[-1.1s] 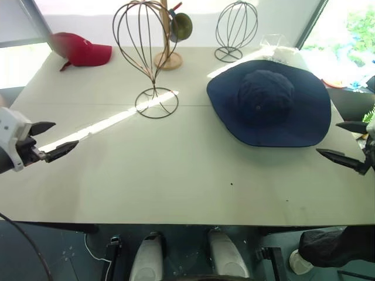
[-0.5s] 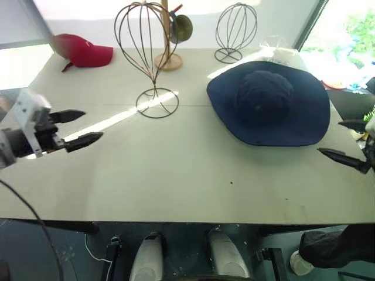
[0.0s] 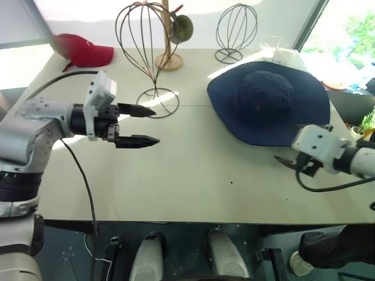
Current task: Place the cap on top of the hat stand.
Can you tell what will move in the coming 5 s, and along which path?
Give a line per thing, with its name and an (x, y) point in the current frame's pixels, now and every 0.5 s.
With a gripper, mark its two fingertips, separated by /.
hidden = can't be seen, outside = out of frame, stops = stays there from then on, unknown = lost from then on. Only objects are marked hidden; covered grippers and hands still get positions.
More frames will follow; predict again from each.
navy wide-brim hat: (268, 103) (268, 103) (264, 100) (254, 69) (231, 39) (202, 21) (185, 6) (162, 9) (138, 20) (117, 31) (113, 37)
left gripper: (156, 113)/(160, 140) (164, 114)/(167, 141) (163, 111)/(168, 138) (149, 95)/(159, 121) (120, 76)/(137, 100) (88, 59)/(111, 82) (70, 51)/(96, 71) (55, 47)/(82, 66) (41, 46)/(70, 63) (28, 43)/(59, 60) (12, 41)/(42, 57)
right gripper: (292, 126)/(274, 156) (272, 128)/(262, 152) (262, 128)/(256, 141) (254, 94)/(253, 99) (232, 46)/(233, 51) (201, 9)/(202, 13) (167, 1)/(169, 5) (149, 7)/(152, 10) (148, 18)/(150, 20) (148, 31)/(150, 35) (145, 45)/(151, 53)

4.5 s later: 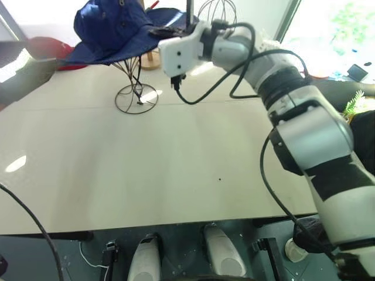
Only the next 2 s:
navy wide-brim hat: (117, 31) (113, 37) (111, 41) (116, 44) (120, 46)
left gripper: (28, 43)/(59, 60) (12, 41)/(42, 57) (0, 43)/(27, 59) (0, 57)/(27, 76) (0, 76)/(16, 98)
right gripper: (148, 31)/(150, 35) (145, 45)/(151, 53) (149, 55)/(156, 69) (177, 51)/(178, 80) (216, 45)/(212, 86)

